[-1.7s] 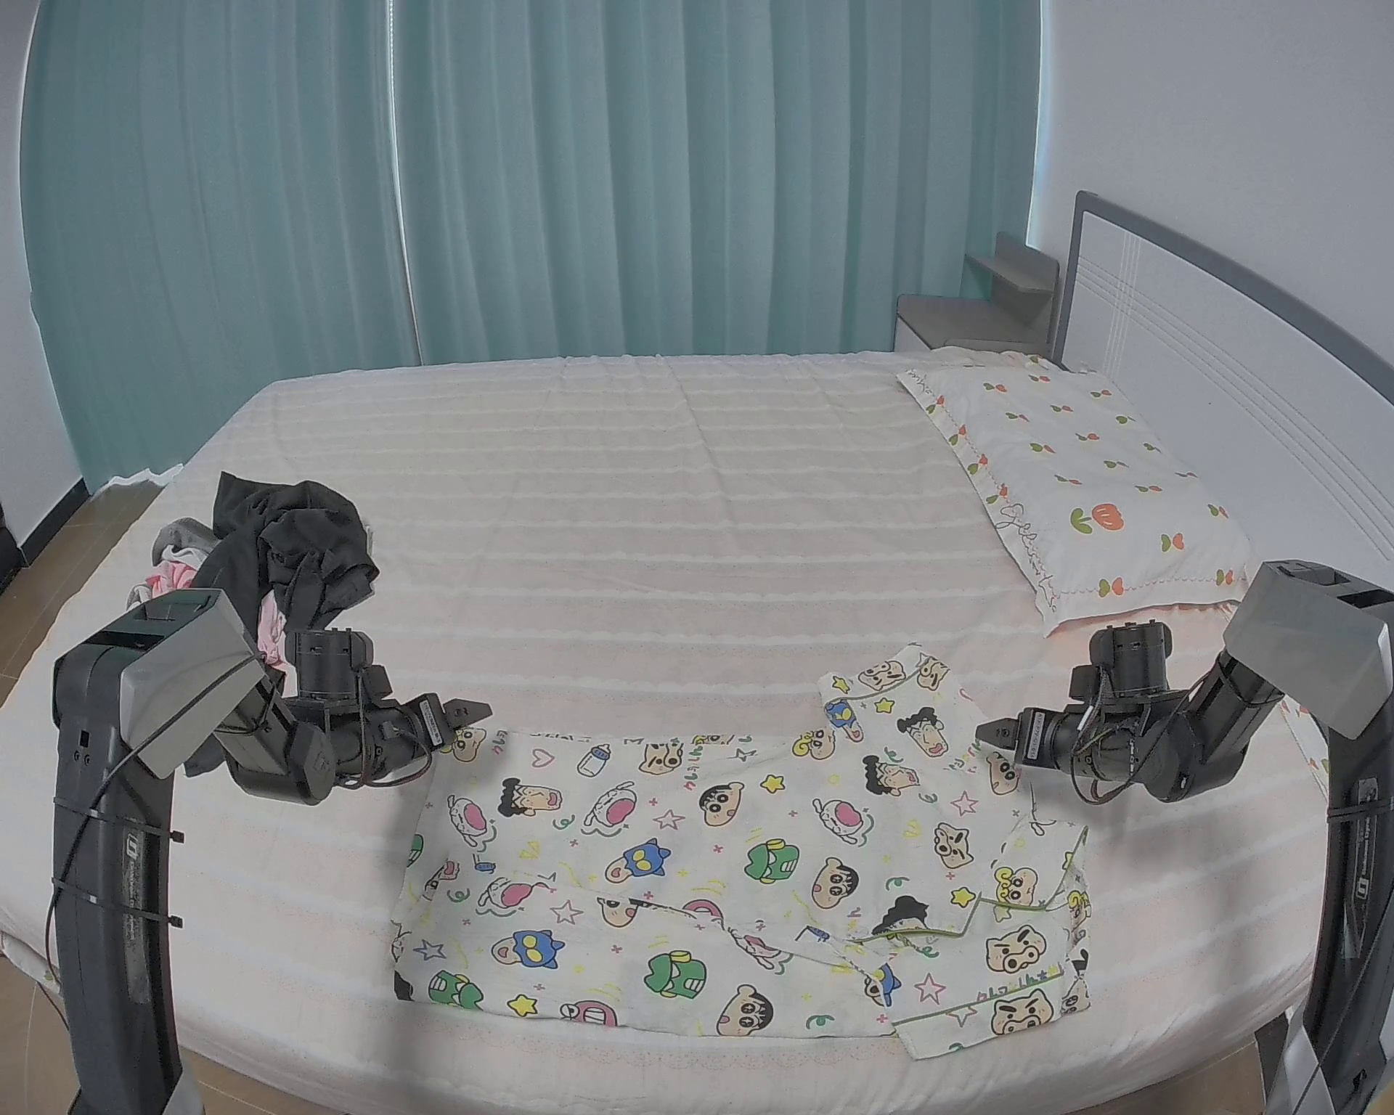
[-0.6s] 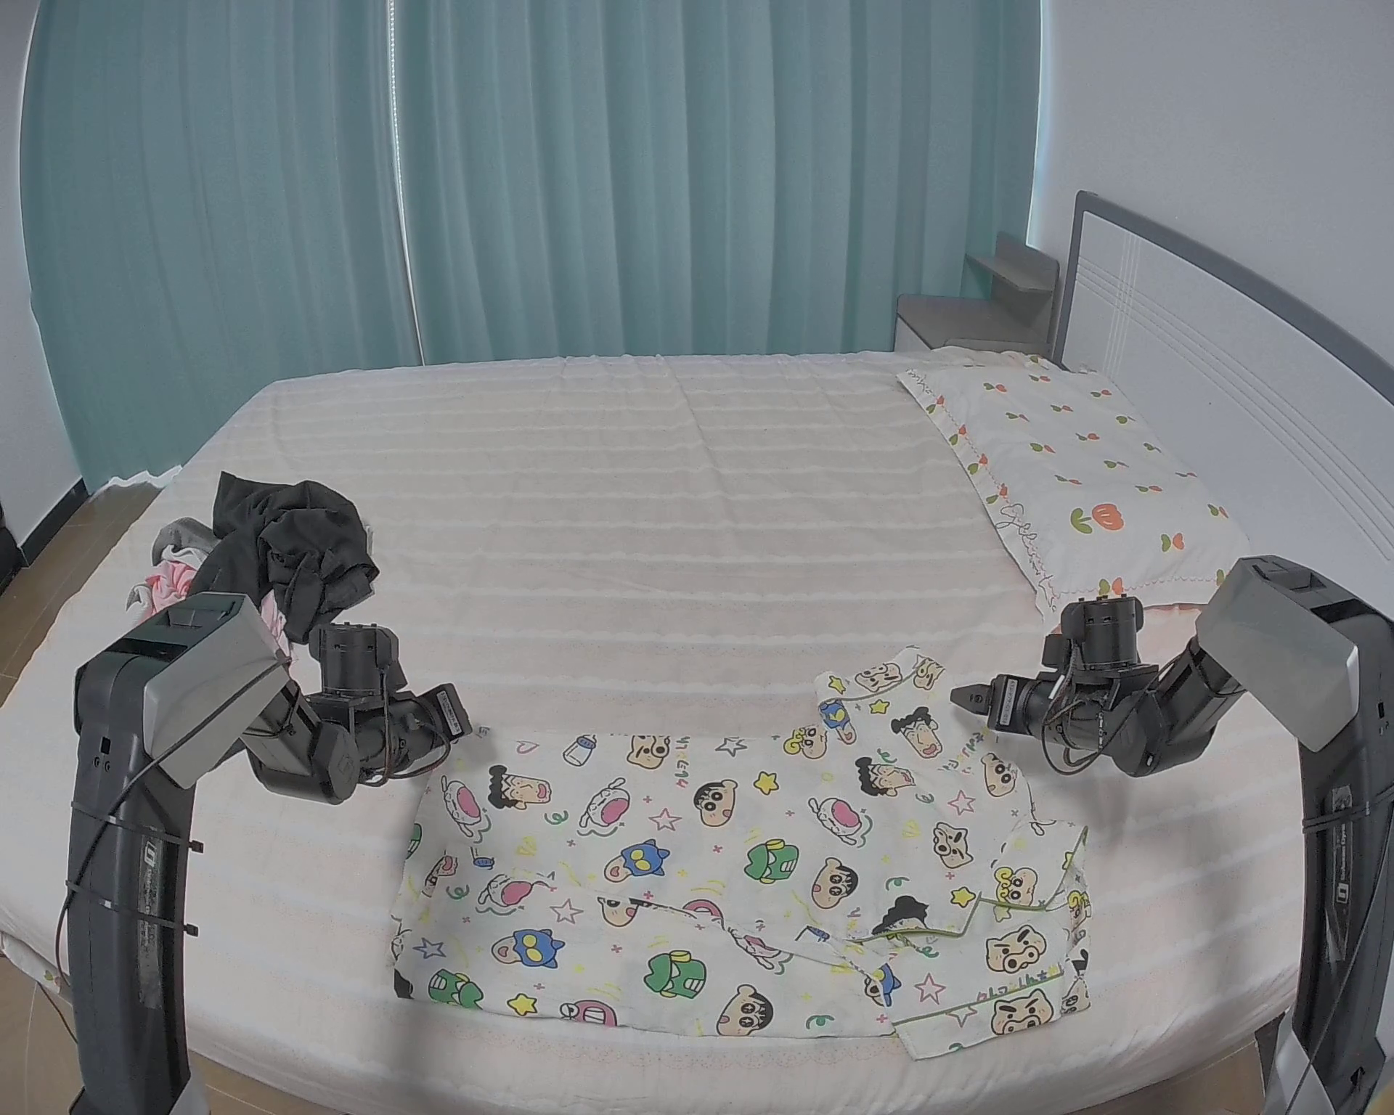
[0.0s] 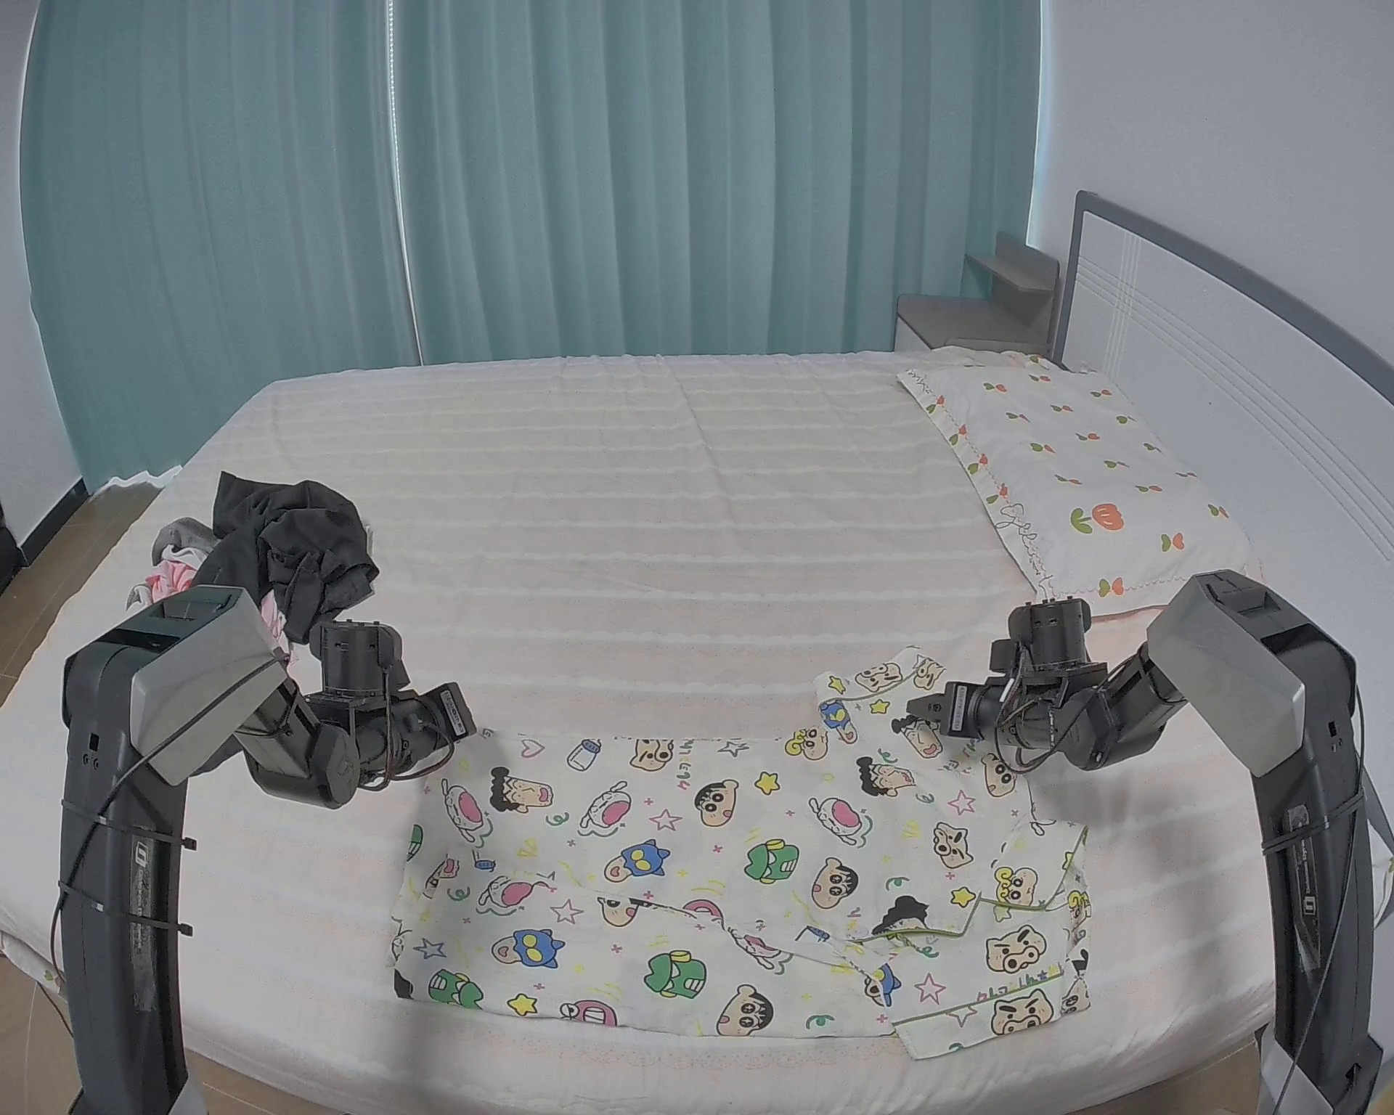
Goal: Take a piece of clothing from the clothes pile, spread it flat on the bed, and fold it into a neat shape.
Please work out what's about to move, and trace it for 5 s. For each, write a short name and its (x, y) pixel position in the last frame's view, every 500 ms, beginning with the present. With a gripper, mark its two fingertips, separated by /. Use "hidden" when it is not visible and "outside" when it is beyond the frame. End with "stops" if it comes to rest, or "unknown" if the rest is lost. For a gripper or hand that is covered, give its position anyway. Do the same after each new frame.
white cartoon-print pajama shirt: (756, 871) (752, 873) (748, 874) (745, 881) (745, 906) (745, 926) stops
robot's left gripper: (463, 717)/(466, 716) (451, 714)/(454, 712) (443, 701)/(446, 700) (441, 708)/(444, 707) (434, 741)/(437, 740) (433, 815)/(436, 815) (421, 840)/(458, 838) (384, 829)/(448, 786) (381, 798)/(426, 735) (386, 809)/(431, 748) (396, 808)/(445, 749)
robot's right gripper: (917, 709)/(956, 714) (953, 714)/(956, 714) (969, 699)/(971, 700) (985, 710)/(987, 710) (1002, 799)/(1005, 799) (1015, 881)/(1017, 880) (1006, 915)/(1034, 905) (1030, 885)/(1091, 868) (977, 840)/(1036, 835) (959, 876)/(1020, 876) (994, 854)/(1057, 861)

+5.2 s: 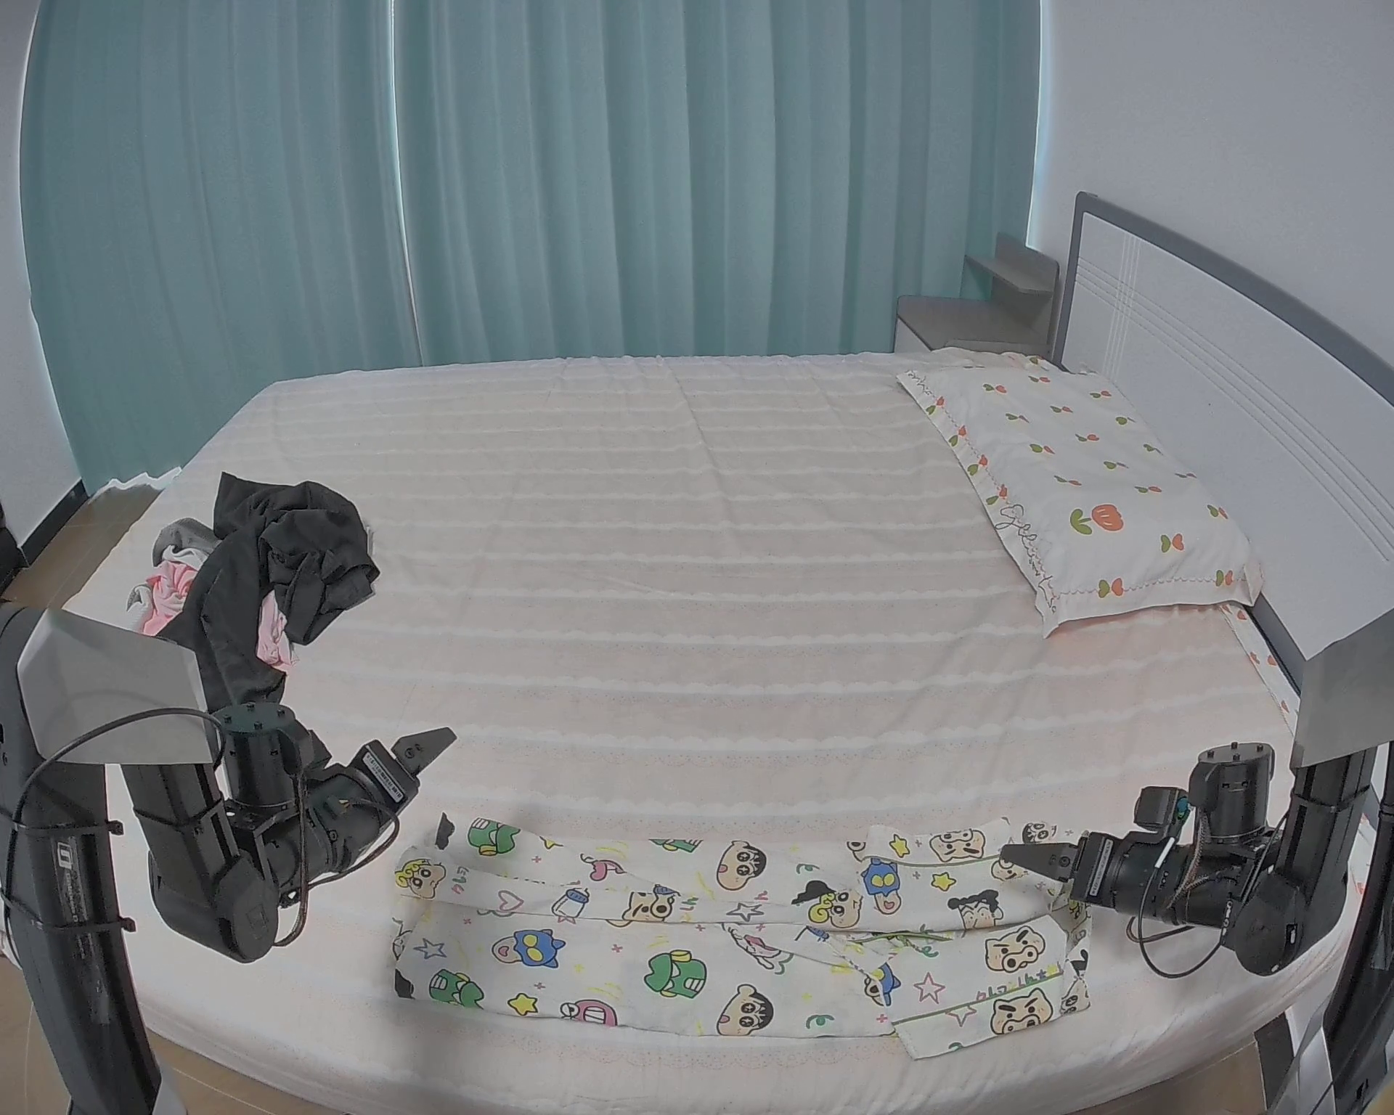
white cartoon-print pajama shirt: (745, 930) (745, 895) (755, 881) (795, 885) (810, 888) (810, 889) (810, 889) (810, 889) (809, 888) (800, 882) (786, 874)
robot's left gripper: (406, 797)/(458, 739) (415, 838)/(473, 783) (417, 826)/(477, 774) (437, 825)/(502, 783) (473, 843)/(539, 809) (490, 806)/(553, 773) (487, 834)/(557, 812) (519, 822)/(529, 819) (513, 800)/(516, 799) (500, 725)/(503, 724) (509, 684)/(512, 682)
robot's right gripper: (1008, 850)/(1067, 868) (1009, 883)/(1068, 898) (1009, 889)/(1068, 904) (1009, 888)/(1068, 903) (1008, 889)/(1067, 903) stops

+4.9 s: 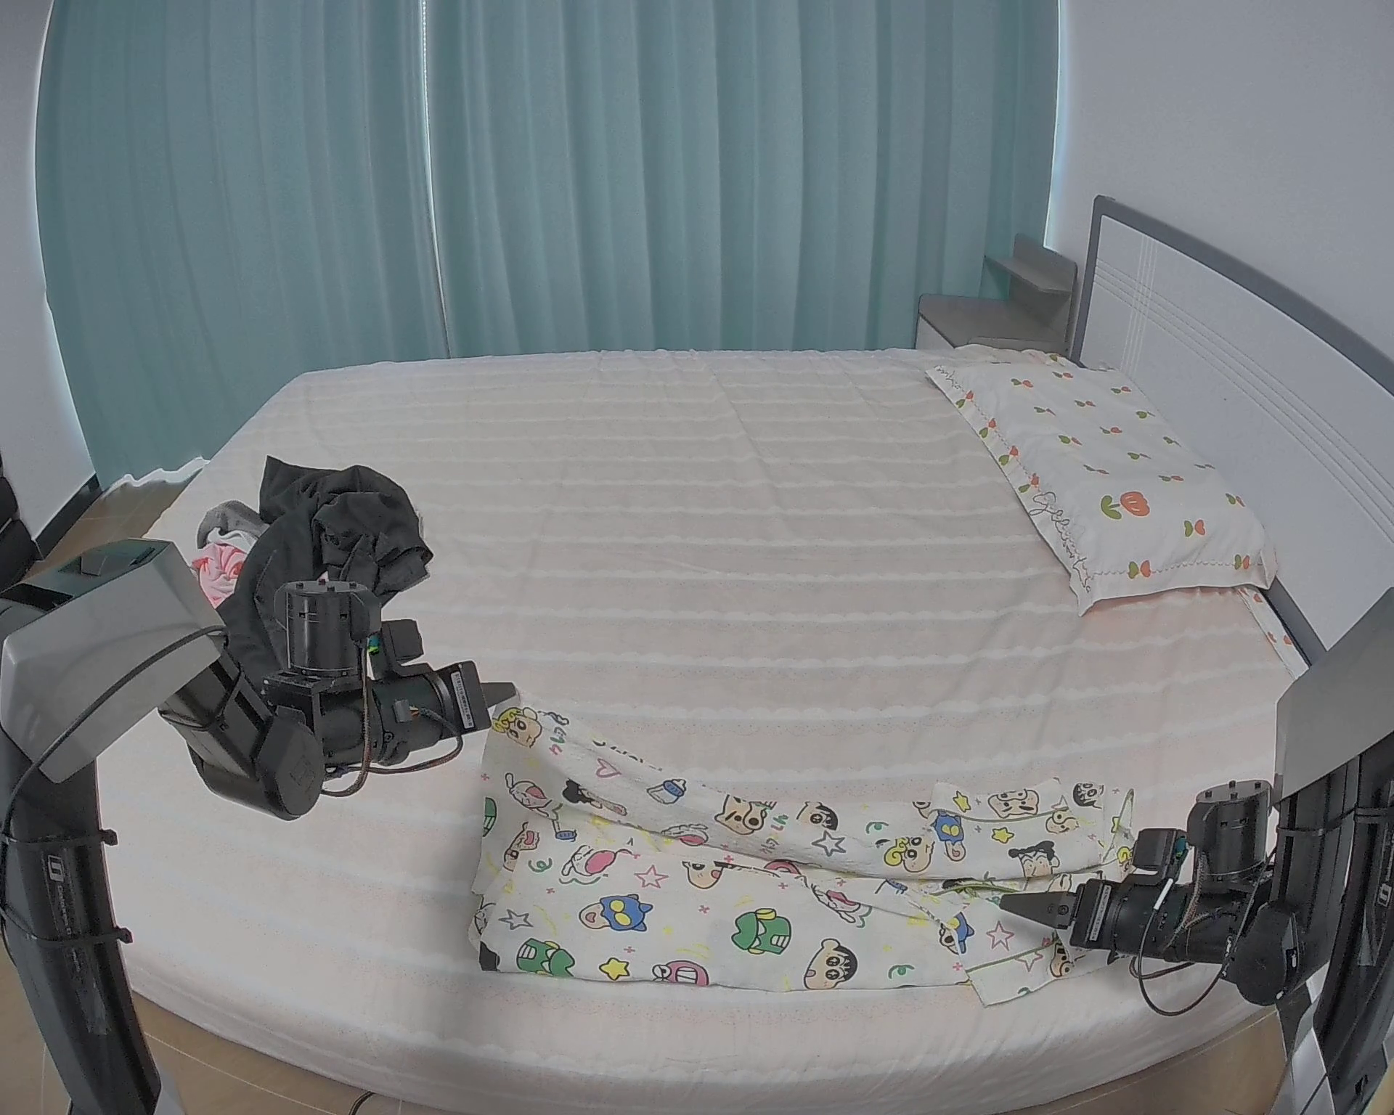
robot's left gripper: (507, 686)/(510, 685) (504, 703)/(507, 702) (481, 795)/(484, 795) (463, 869)/(466, 870) (438, 876)/(507, 887) (440, 863)/(518, 850) (456, 882)/(539, 875) (453, 881)/(538, 879) (447, 885)/(534, 895) (479, 878)/(568, 890) (533, 884)/(548, 886)
robot's right gripper: (1005, 900)/(1067, 910) (1005, 900)/(1066, 910) (1005, 902)/(1066, 912) (1005, 902)/(1066, 912) (1008, 891)/(1069, 902) (1062, 803)/(1117, 827) (1001, 896)/(1063, 913) (1032, 910)/(1099, 930) (1081, 809)/(1124, 863) (1113, 780)/(1149, 839) (1114, 778)/(1151, 838)

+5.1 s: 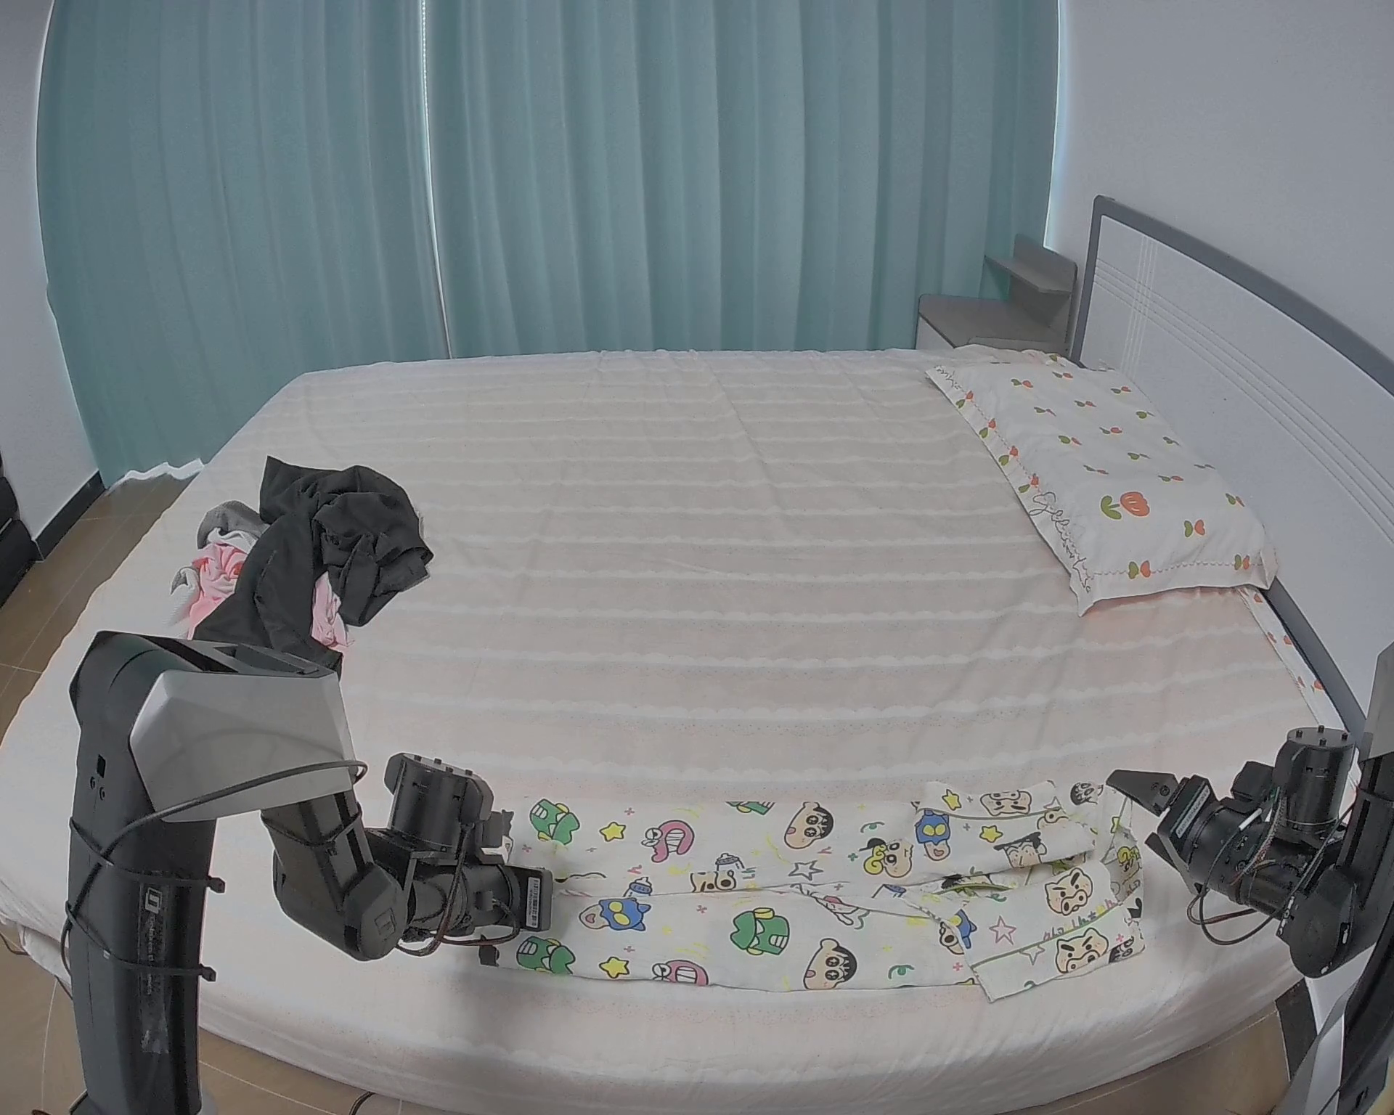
white cartoon-print pajama shirt: (808, 889) (806, 889) (771, 882) (680, 878) (560, 869) (474, 856) (510, 864) (568, 874) (592, 878) stops
robot's left gripper: (536, 887)/(543, 888) (511, 863)/(517, 863) (460, 838)/(466, 838) (371, 802)/(377, 801) (230, 764)/(235, 762) (171, 712)/(176, 710) (337, 719)/(343, 718) (590, 765)/(599, 765) (641, 787)/(650, 786) (590, 812)/(703, 783) (629, 762)/(734, 704)
robot's right gripper: (1114, 779)/(1151, 838) (1114, 779)/(1151, 838) (1115, 780)/(1151, 840) (1114, 782)/(1150, 842) (1112, 786)/(1149, 846) (1112, 788)/(1149, 847) (1112, 788)/(1149, 847) (1111, 789)/(1149, 848) (1107, 796)/(1146, 855) stops

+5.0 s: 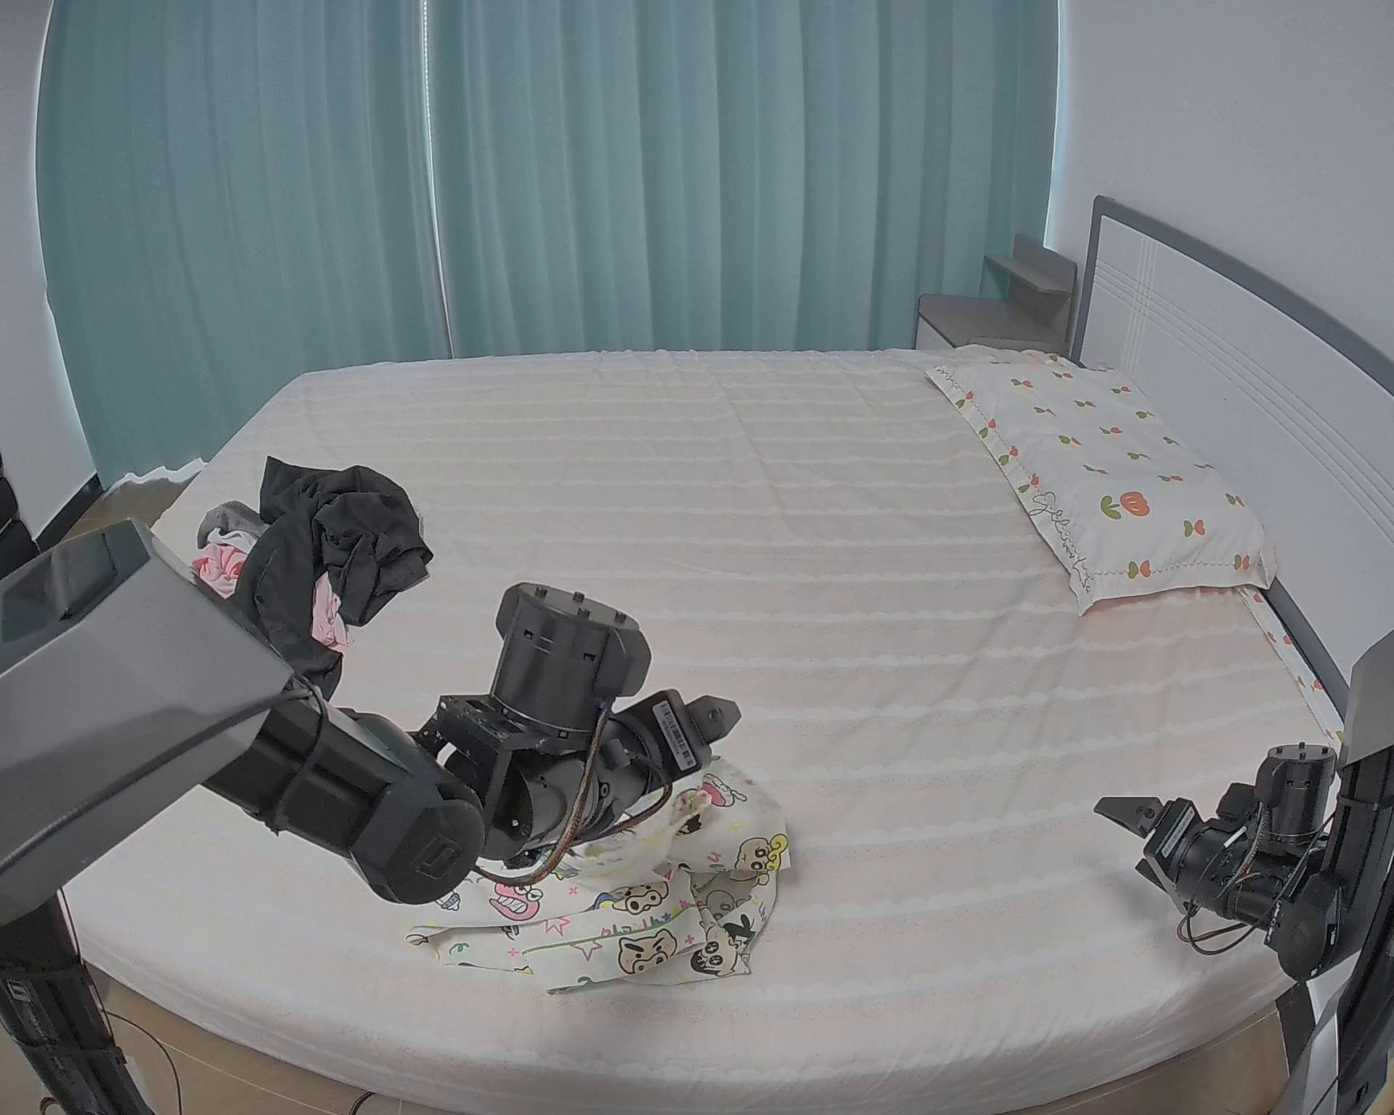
white cartoon-print pajama shirt: (599, 875) (601, 875) (602, 851) (620, 833) (673, 833) (732, 835) (743, 839) (754, 843) (765, 843) stops
robot's left gripper: (629, 762)/(734, 704) (648, 815)/(743, 740) (597, 836)/(670, 764) (566, 849)/(625, 770) (559, 850)/(616, 769) stops
robot's right gripper: (1102, 806)/(1141, 864) (1101, 806)/(1141, 864) (1097, 808)/(1137, 865) (1042, 817)/(1090, 865) (861, 828)/(926, 845) (796, 857)/(869, 862) (803, 873)/(877, 874) (849, 874)/(852, 874) (891, 847)/(894, 848) (910, 863)/(913, 864) (868, 834)/(941, 845)

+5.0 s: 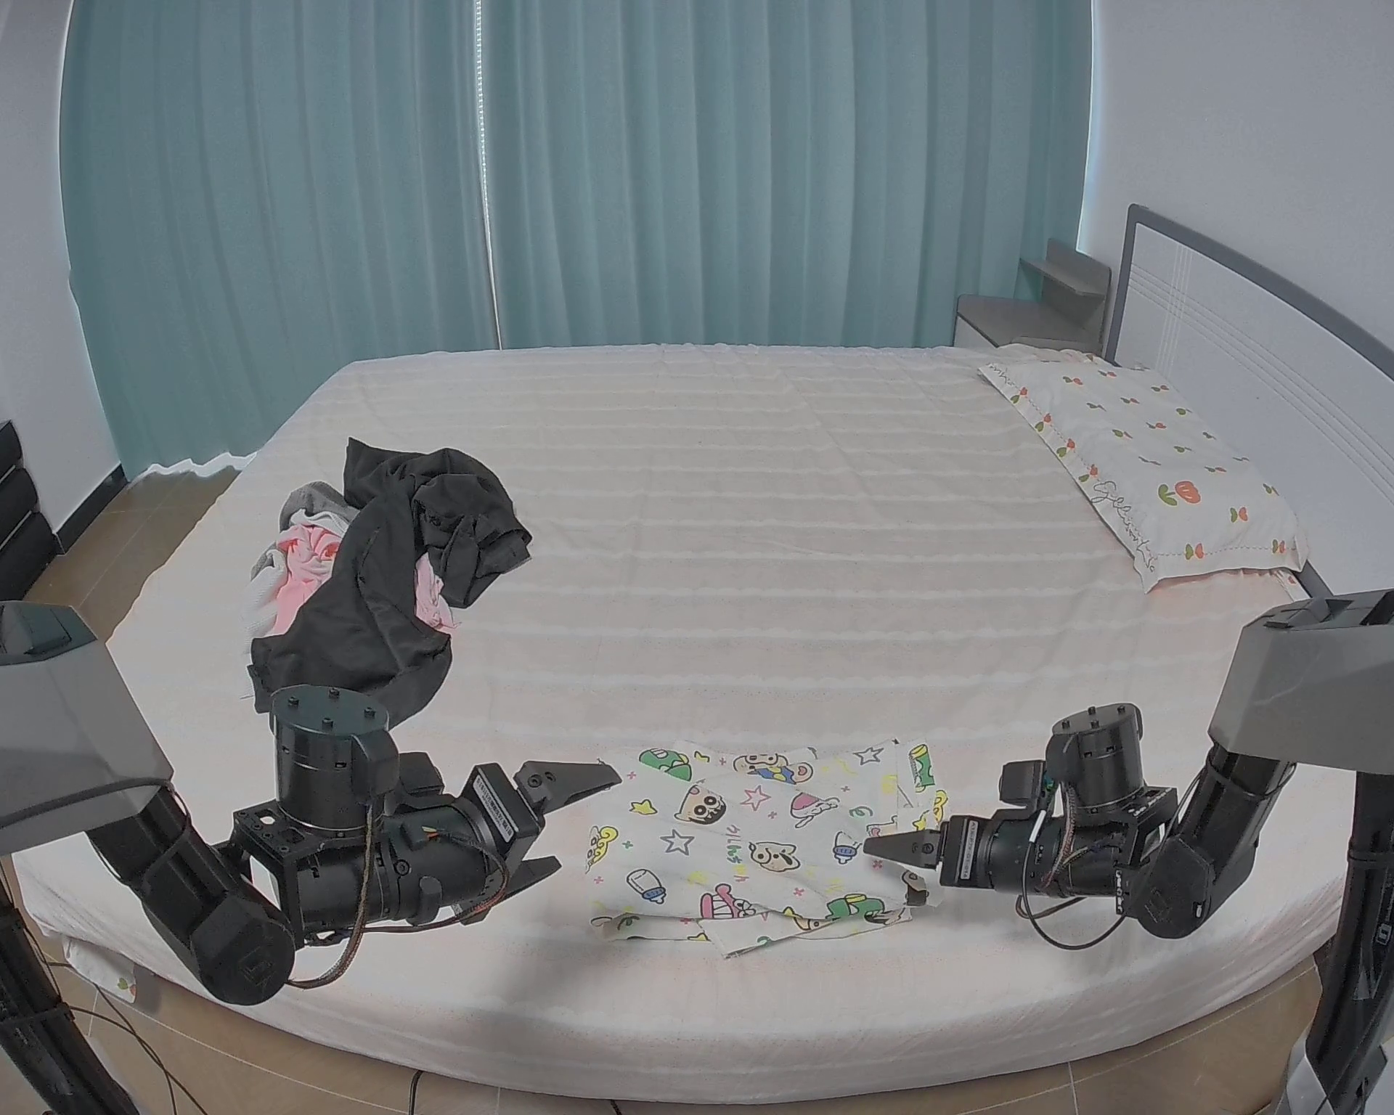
robot's right gripper: (868, 834)/(941, 845) (830, 750)/(900, 768) (839, 762)/(906, 781) (832, 771)/(894, 787) (864, 775)/(867, 776) (893, 733)/(896, 734) (864, 727)/(929, 749) (864, 762)/(931, 781) (893, 785)/(896, 786) (927, 748)/(930, 748) (899, 752)/(953, 768)

